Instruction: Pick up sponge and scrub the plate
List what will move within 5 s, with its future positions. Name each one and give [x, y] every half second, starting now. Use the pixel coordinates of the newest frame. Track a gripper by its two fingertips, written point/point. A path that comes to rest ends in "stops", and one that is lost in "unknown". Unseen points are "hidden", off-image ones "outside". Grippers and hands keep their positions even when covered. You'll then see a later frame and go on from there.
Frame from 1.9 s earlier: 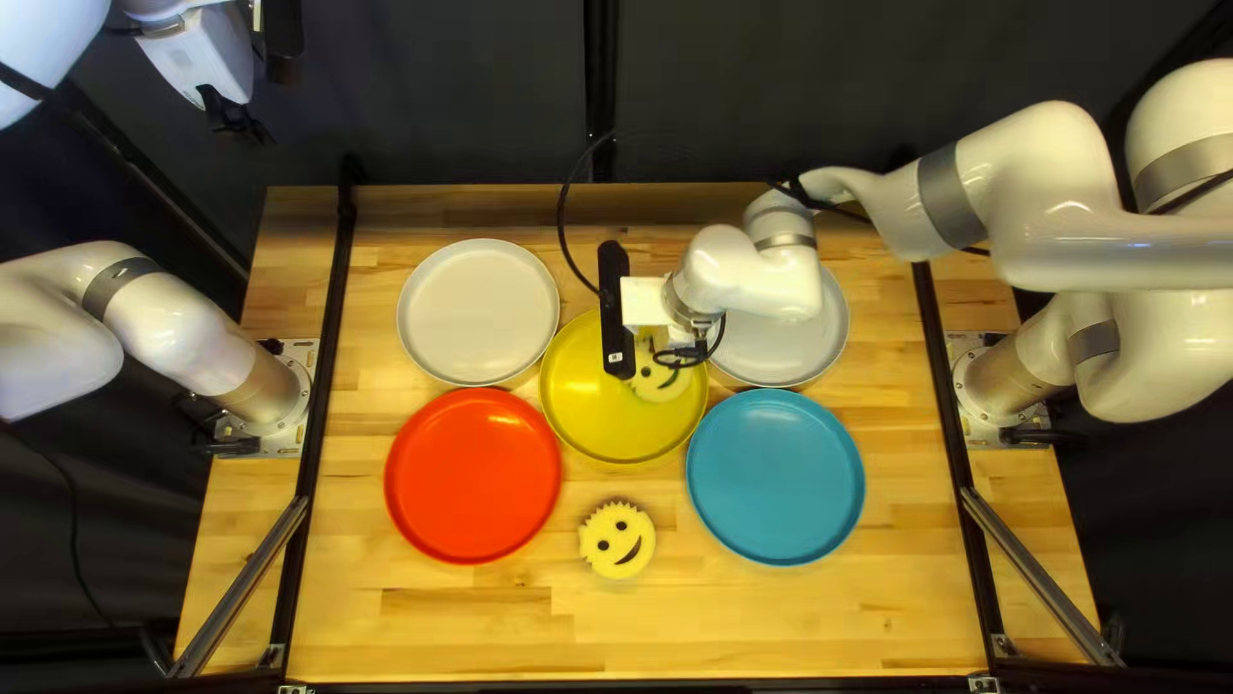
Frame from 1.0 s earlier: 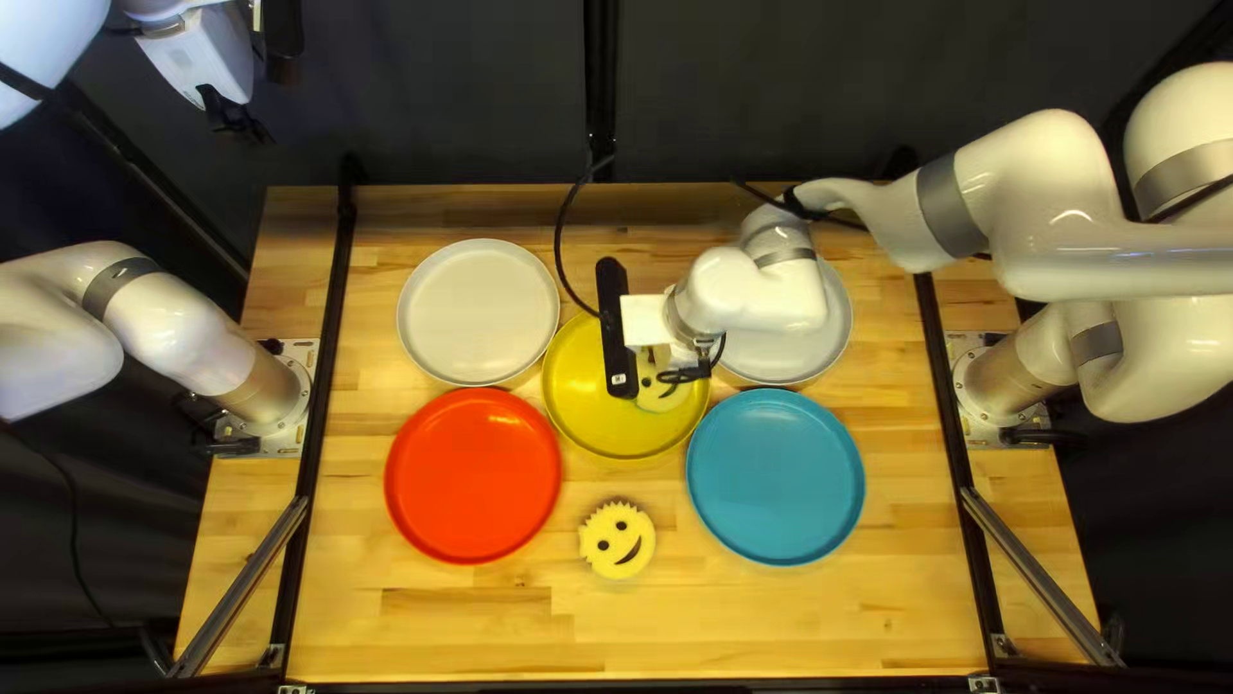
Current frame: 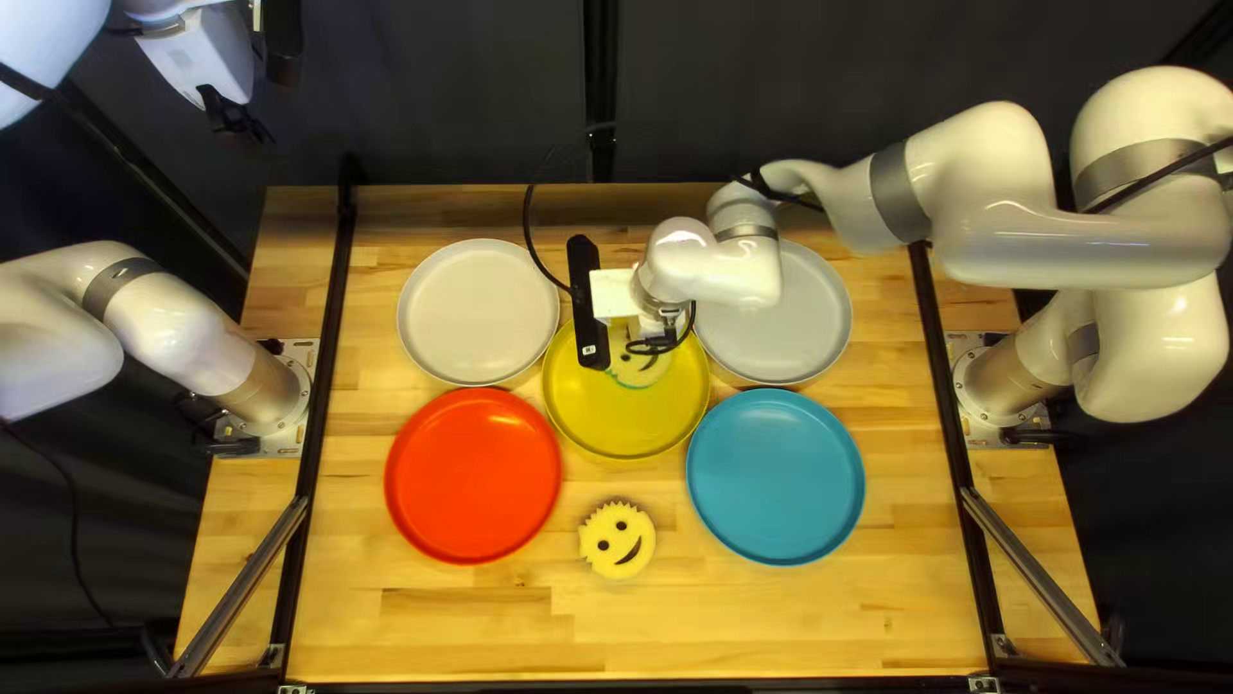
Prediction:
yellow and green smiley sponge: [638, 355] [630, 367] [621, 375] [609, 376] [599, 355] [591, 374] [594, 389] [599, 379] [604, 369] [617, 395] [620, 358]
robot's right gripper: [641, 331]/[641, 331] [635, 313]/[635, 313] [624, 361]/[624, 361] [613, 355]/[613, 355] [605, 318]/[605, 318] [593, 350]/[593, 350] [595, 359]/[595, 359] [603, 320]/[603, 320] [610, 335]/[610, 335] [619, 374]/[619, 374] [624, 335]/[624, 335]

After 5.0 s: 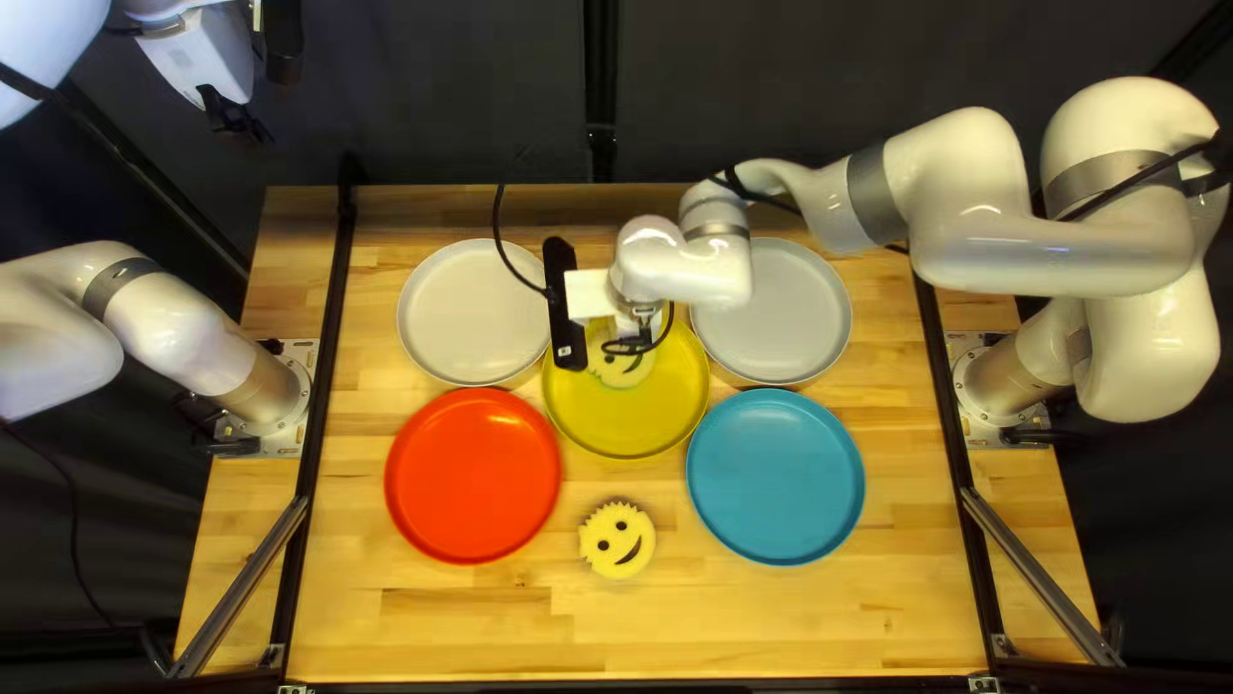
yellow and green smiley sponge: [620, 355] [617, 291] [632, 248] [637, 234] stops
robot's left gripper: [253, 75]/[255, 142] [253, 75]/[255, 142] [253, 75]/[255, 142] [253, 75]/[255, 142] [253, 75]/[255, 142] [253, 75]/[255, 142] [253, 75]/[255, 142] [253, 75]/[255, 142] [265, 81]/[267, 148] [404, 163]/[400, 234] [499, 236]/[488, 304]
robot's right gripper: [624, 331]/[624, 331] [622, 267]/[622, 267] [640, 219]/[640, 219] [658, 215]/[666, 163] [741, 156]/[756, 104] [873, 120]/[886, 60] [964, 105]/[970, 40] stops

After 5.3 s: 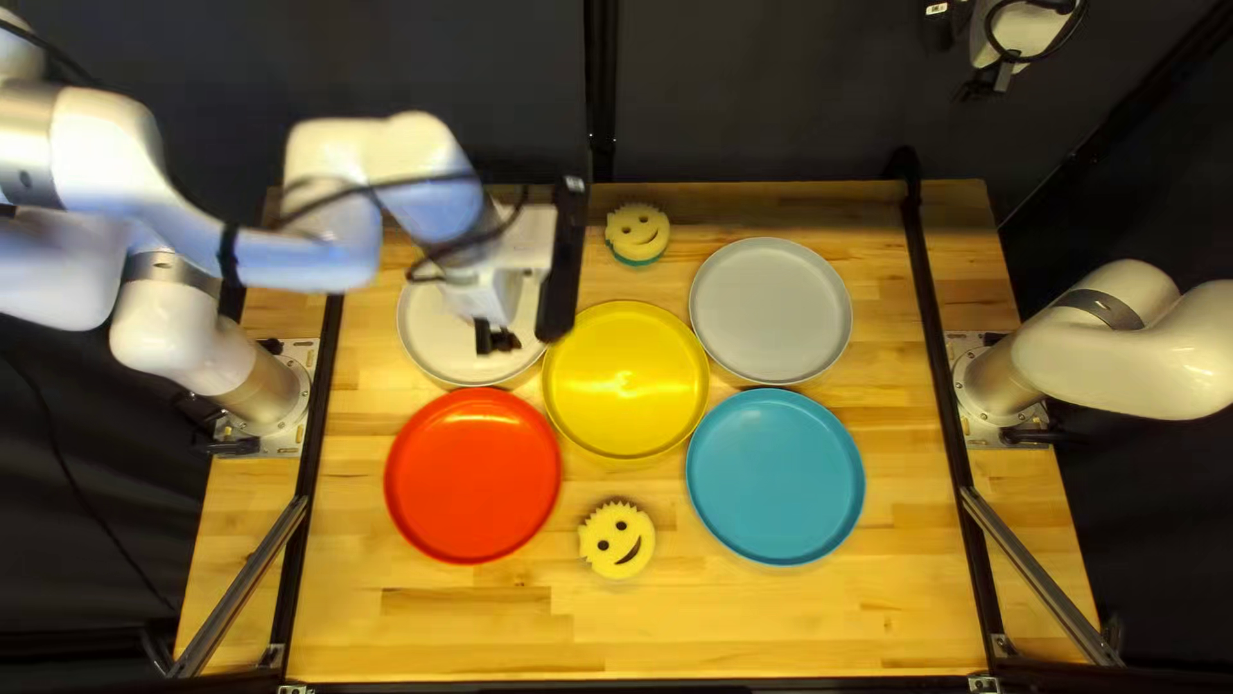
yellow and blue smiley sponge: [616, 540] hidden hidden hidden hidden [617, 539] [617, 534] [614, 529] [617, 522] [586, 515] [548, 510]
robot's left gripper: [515, 269]/[503, 338] [572, 393]/[555, 467] [590, 426]/[571, 499] [629, 518]/[601, 590] [626, 540]/[597, 607] [621, 539]/[595, 604] [603, 560]/[603, 560] [603, 560]/[603, 560] [606, 549]/[606, 549] [583, 533]/[583, 533] [521, 524]/[521, 524]

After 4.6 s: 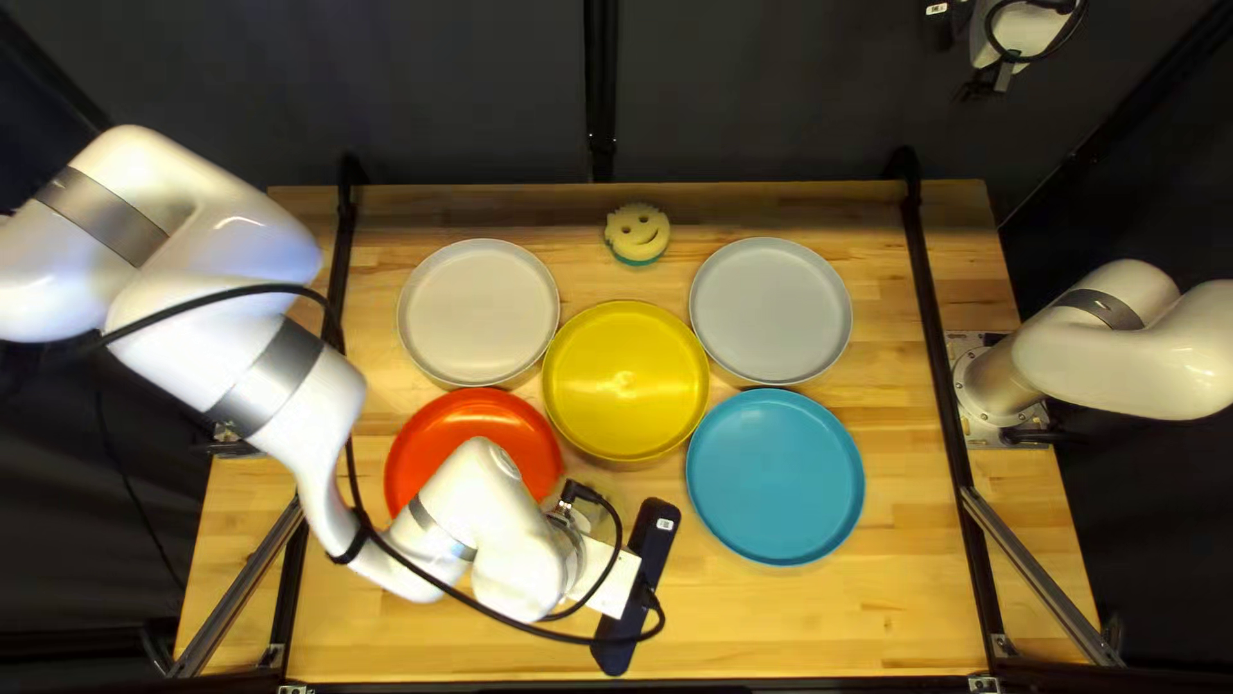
yellow and blue smiley sponge: [582, 515] [543, 509] [505, 504] [496, 467] [486, 483] [475, 523] [466, 488] [462, 461] [458, 509] [446, 487] [433, 464]
robot's left gripper: [579, 533]/[579, 533] [517, 525]/[517, 525] [495, 528]/[495, 528] [504, 477]/[504, 477] [498, 490]/[498, 490] [485, 541]/[485, 541] [473, 513]/[473, 513] [471, 476]/[471, 476] [465, 526]/[465, 526] [441, 536]/[441, 536] [436, 488]/[436, 488]

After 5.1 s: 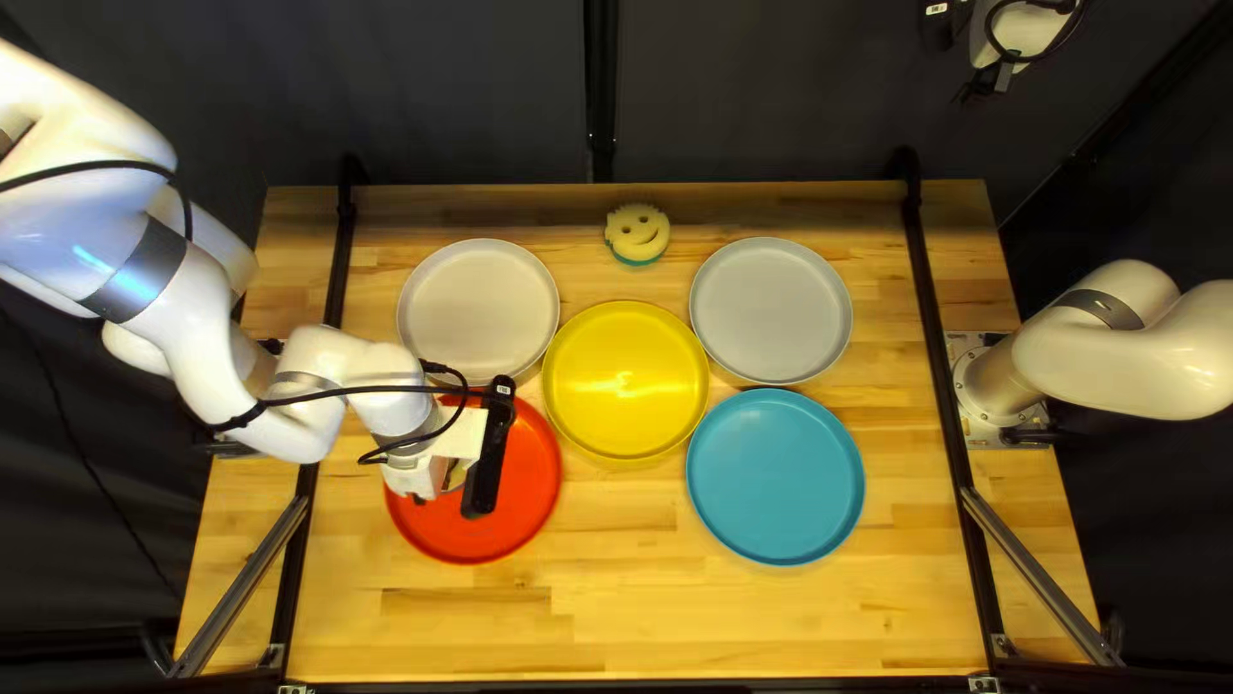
yellow and blue smiley sponge: [432, 461] [446, 497] [459, 524] [468, 482] [477, 462] [478, 392] [475, 363] [474, 332] [471, 312] [462, 316] [454, 320]
robot's left gripper: [435, 482]/[435, 482] [448, 514]/[448, 514] [463, 541]/[463, 541] [468, 502]/[468, 502] [478, 475]/[478, 475] [473, 413]/[473, 413] [478, 369]/[478, 369] [475, 347]/[475, 347] [465, 320]/[465, 320] [454, 342]/[454, 342] [453, 359]/[453, 359]

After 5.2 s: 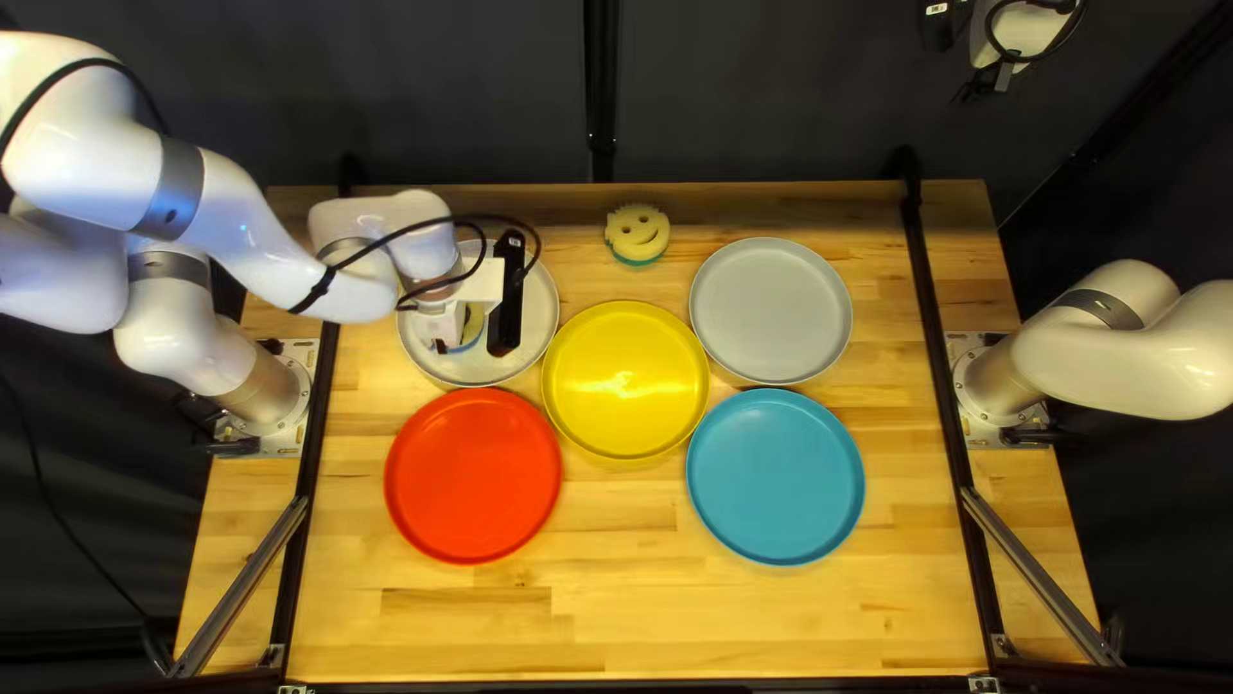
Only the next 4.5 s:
yellow and blue smiley sponge: [451, 322] [474, 304] [491, 323] [496, 335] [499, 319] [493, 313] [470, 325] [479, 292] [512, 322] [559, 359]
robot's left gripper: [450, 339]/[450, 339] [475, 307]/[475, 307] [492, 348]/[492, 348] [497, 345]/[497, 345] [502, 305]/[502, 305] [489, 342]/[489, 342] [467, 349]/[467, 349] [478, 303]/[478, 303] [507, 334]/[507, 334] [564, 374]/[564, 374]

